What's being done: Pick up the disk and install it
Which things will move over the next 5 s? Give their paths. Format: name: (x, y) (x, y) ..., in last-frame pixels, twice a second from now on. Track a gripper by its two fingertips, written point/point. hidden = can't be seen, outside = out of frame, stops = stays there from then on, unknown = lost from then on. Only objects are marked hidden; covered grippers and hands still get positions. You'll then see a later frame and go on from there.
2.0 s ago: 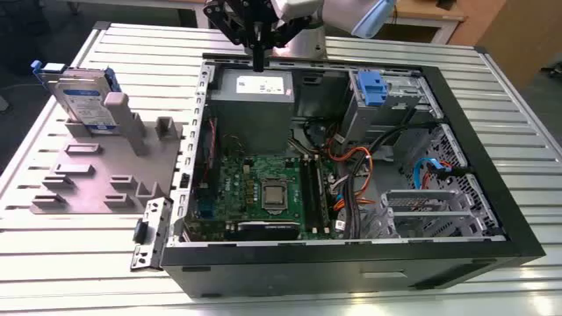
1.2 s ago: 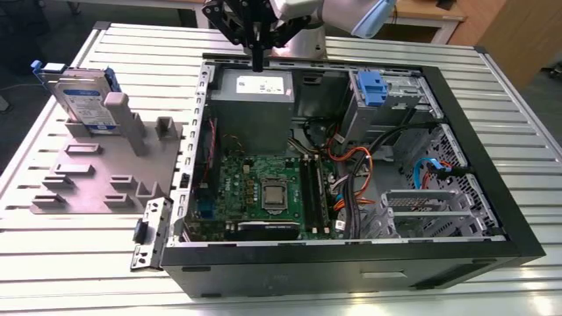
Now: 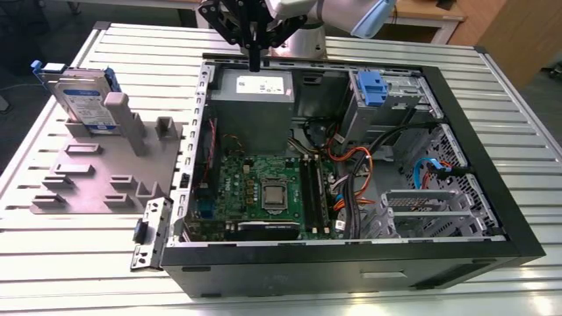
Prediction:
gripper: (258, 68)/(258, 68) (257, 68)/(256, 68) (253, 68)/(252, 68) (253, 68)/(252, 68) (252, 68)/(251, 68) (251, 68)/(250, 68) (249, 68)/(249, 68) stops

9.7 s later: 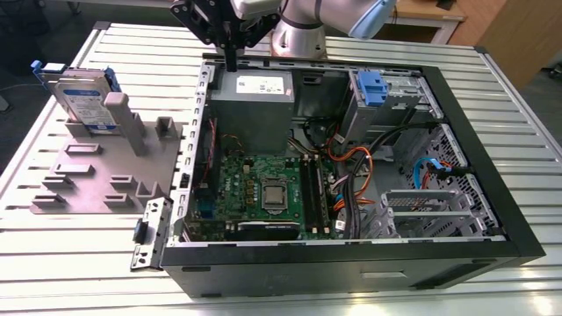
gripper: (236, 68)/(235, 68) (235, 68)/(234, 68) (234, 68)/(233, 68) (233, 68)/(232, 68) (231, 68)/(231, 68) (230, 68)/(230, 68) (229, 68)/(228, 68) (228, 68)/(227, 68) stops

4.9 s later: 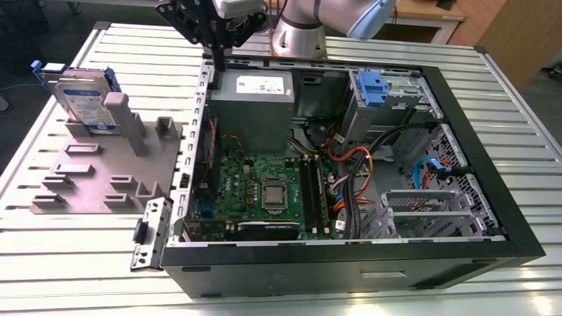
gripper: (224, 68)/(224, 68) (223, 68)/(222, 68) (220, 68)/(219, 68) (215, 67)/(215, 67) (215, 67)/(214, 67) (214, 67)/(214, 67) (213, 67)/(213, 67) stops

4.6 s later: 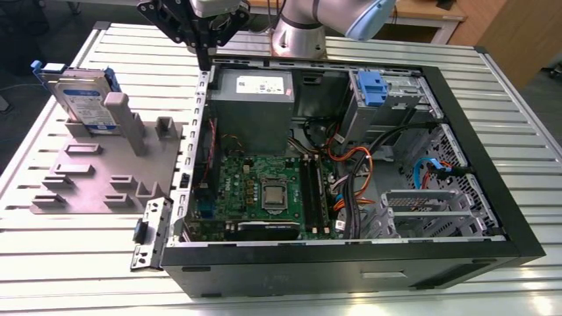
gripper: (210, 67)/(209, 67) (208, 67)/(208, 67) (207, 67)/(207, 67) (206, 67)/(206, 67) (205, 67)/(204, 67) (204, 67)/(203, 67) (203, 67)/(202, 67) (201, 67)/(201, 67) stops

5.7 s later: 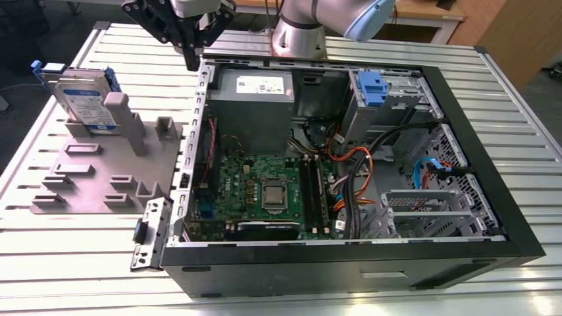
gripper: (198, 67)/(197, 67) (195, 67)/(195, 67) (195, 67)/(194, 67) (194, 67)/(193, 67) (193, 67)/(193, 67) (193, 67)/(193, 67) (193, 67)/(192, 67) (189, 66)/(189, 66) (183, 65)/(183, 65) (178, 64)/(178, 64) (175, 63)/(174, 63)

